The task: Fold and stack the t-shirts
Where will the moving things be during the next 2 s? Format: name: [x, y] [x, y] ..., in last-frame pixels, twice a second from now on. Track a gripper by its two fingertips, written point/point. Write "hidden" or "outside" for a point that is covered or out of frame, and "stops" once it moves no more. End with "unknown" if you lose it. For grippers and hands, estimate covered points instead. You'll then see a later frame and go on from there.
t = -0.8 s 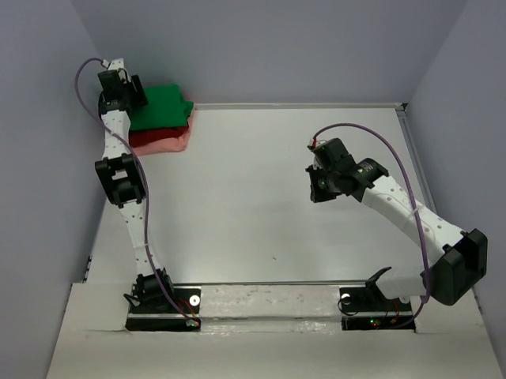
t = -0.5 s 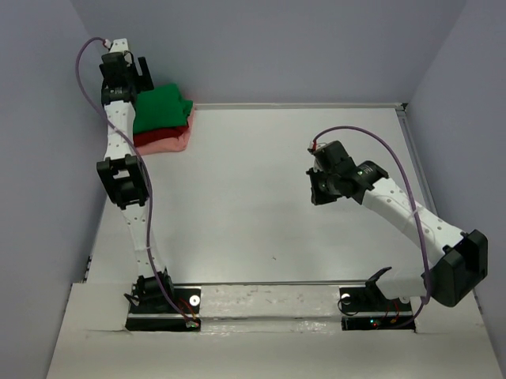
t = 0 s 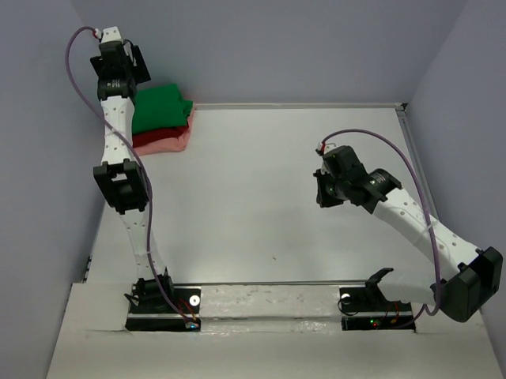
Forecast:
robot's left gripper: [115, 79]/[140, 72] [156, 97]/[184, 90] [189, 152]/[216, 148] [213, 159]/[240, 158] [234, 172]/[261, 174]
robot's right gripper: [318, 200]/[318, 200] [319, 188]/[334, 185] [316, 188]/[341, 184] [304, 185]/[327, 181] [297, 184]/[319, 180]

